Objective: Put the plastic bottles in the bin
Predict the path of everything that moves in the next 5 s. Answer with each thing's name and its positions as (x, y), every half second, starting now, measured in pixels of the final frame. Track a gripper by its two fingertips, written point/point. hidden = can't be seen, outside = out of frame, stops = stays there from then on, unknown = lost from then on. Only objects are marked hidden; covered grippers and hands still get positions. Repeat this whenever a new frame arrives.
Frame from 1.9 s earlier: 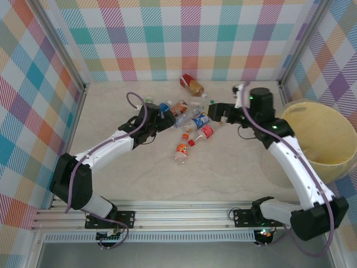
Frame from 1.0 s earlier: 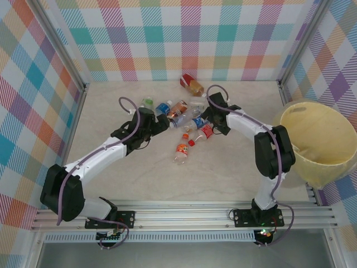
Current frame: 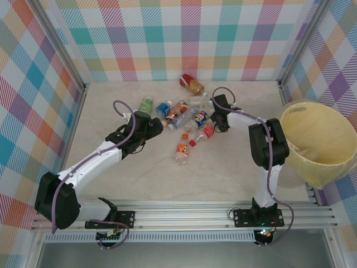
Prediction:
red-label cola bottle: (205, 133) (210, 119) (242, 108) (274, 98) (298, 94) (293, 116) hidden hidden (304, 145) stops
robot's left gripper: (138, 133)/(156, 124) (140, 133)/(158, 124) (146, 132)/(164, 124) (155, 131)/(172, 124) (161, 130)/(178, 123) (164, 134)/(182, 127) (167, 137)/(184, 131) (168, 138)/(185, 132) (171, 145)/(190, 144) (175, 143)/(192, 144) (177, 146)/(189, 147)
robot's right gripper: (216, 118)/(222, 124) (212, 92)/(220, 95) (225, 70)/(235, 68) (261, 60)/(275, 58) (299, 70)/(315, 71) (293, 98)/(306, 100) (284, 100)/(306, 105) (268, 96)/(293, 98) (236, 98)/(254, 95) (223, 103)/(239, 99) (223, 104)/(240, 100)

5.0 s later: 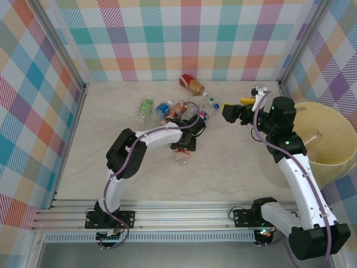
orange-label soda bottle: (183, 150) (186, 136) (184, 104) (189, 97) (195, 96) (219, 93) (271, 90) (318, 102) (343, 124) (345, 133) hidden
robot's left gripper: (177, 146)/(189, 147) (181, 133)/(191, 133) (179, 95)/(187, 93) (190, 92)/(196, 90) (190, 93)/(197, 90) (183, 94)/(195, 90) (175, 103)/(189, 97) (176, 105)/(192, 99) (173, 107)/(190, 100) (169, 109)/(186, 101) (168, 110)/(186, 102)
robot's right gripper: (223, 104)/(240, 100) (218, 106)/(233, 102) (202, 111)/(210, 106) (184, 111)/(193, 106) (183, 110)/(188, 106) (204, 105)/(214, 101) (262, 92)/(276, 92) (308, 107)/(322, 110) (325, 130)/(339, 136) (327, 135)/(346, 148) (321, 128)/(344, 146)

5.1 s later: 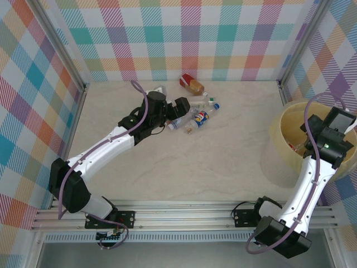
green-label bottle: hidden (146, 109) hidden hidden (143, 111) (145, 108) (146, 105) (156, 105) (178, 111) (182, 112) (185, 114)
robot's left gripper: (168, 110)/(185, 103) (156, 118)/(175, 111) (137, 115)/(155, 110) (135, 112)/(149, 109) (138, 113)/(150, 112) (135, 118)/(145, 117) (134, 118)/(144, 116) (159, 111)/(169, 112) (175, 115)/(184, 119) (179, 116)/(187, 123) (181, 118)/(189, 125)
robot's right gripper: (316, 125)/(339, 143) (286, 102)/(302, 115) (250, 99)/(262, 100) (227, 101)/(238, 101) (213, 102)/(226, 102) (206, 103)/(219, 102) (200, 103)/(213, 105) (189, 103)/(201, 108) (184, 101)/(193, 107) (183, 100)/(192, 106) (184, 101)/(190, 105)

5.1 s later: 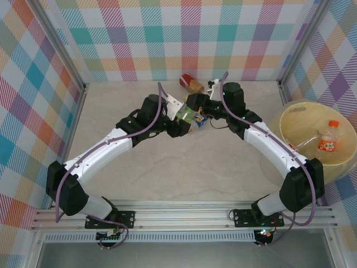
green-label bottle: (186, 114) (191, 115) (211, 109) hidden hidden hidden (295, 133) (292, 141) (291, 141) hidden hidden
robot's left gripper: (181, 118)/(189, 125) (176, 113)/(191, 126) (148, 105)/(169, 111) (145, 106)/(166, 109) (146, 108)/(167, 110) (149, 108)/(170, 108) (150, 109)/(171, 108) (147, 109)/(167, 108) (145, 115)/(164, 111) (141, 115)/(161, 111) (142, 115)/(161, 111)
robot's right gripper: (185, 101)/(191, 105) (193, 101)/(200, 103) (210, 99)/(220, 99) (231, 86)/(245, 85) (273, 75)/(289, 77) (304, 90)/(321, 94) (306, 111)/(328, 117) (306, 106)/(334, 117) (289, 94)/(313, 106) (248, 85)/(265, 89) (222, 93)/(238, 93)

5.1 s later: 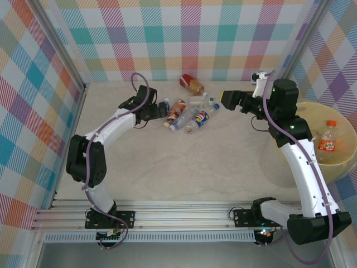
blue-label water bottle with white cap: (162, 111) (162, 111) (162, 111) (161, 110) (159, 109) (158, 106) (161, 101) (165, 97) (169, 96) (172, 97) (175, 96)
robot's left gripper: (143, 114)/(161, 110) (148, 116)/(165, 118) (150, 116)/(164, 118) (151, 119)/(164, 121) (151, 121)/(161, 122) (148, 115)/(159, 115) (152, 112)/(162, 111) (164, 106)/(171, 107) (173, 109)/(178, 112) (177, 110)/(182, 113) (176, 109)/(183, 115)
robot's right gripper: (222, 93)/(238, 93) (224, 92)/(241, 92) (225, 92)/(242, 92) (225, 92)/(242, 92) (222, 93)/(240, 93) (198, 101)/(213, 101) (183, 101)/(196, 103) (175, 94)/(185, 94) (165, 94)/(173, 93) (166, 94)/(171, 93) (168, 92)/(174, 91)

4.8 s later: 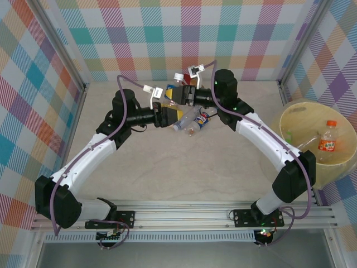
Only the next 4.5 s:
blue-label water bottle with white cap: (172, 97) (179, 94) (194, 97) (222, 95) (253, 100) (273, 118) (294, 137) (306, 148) hidden hidden
robot's left gripper: (177, 109)/(183, 113) (174, 112)/(182, 119) (160, 106)/(172, 115) (142, 106)/(160, 105) (143, 110)/(162, 107) (146, 109)/(164, 106) (152, 105)/(170, 101) (153, 108)/(170, 103) (154, 113)/(172, 108) (154, 119)/(172, 114)
robot's right gripper: (167, 93)/(172, 92) (172, 91)/(180, 89) (184, 94)/(195, 91) (213, 93)/(227, 90) (253, 82)/(271, 81) (289, 83)/(308, 87) (309, 110)/(327, 115) (306, 123)/(335, 129) (295, 107)/(321, 120) (238, 96)/(254, 100)

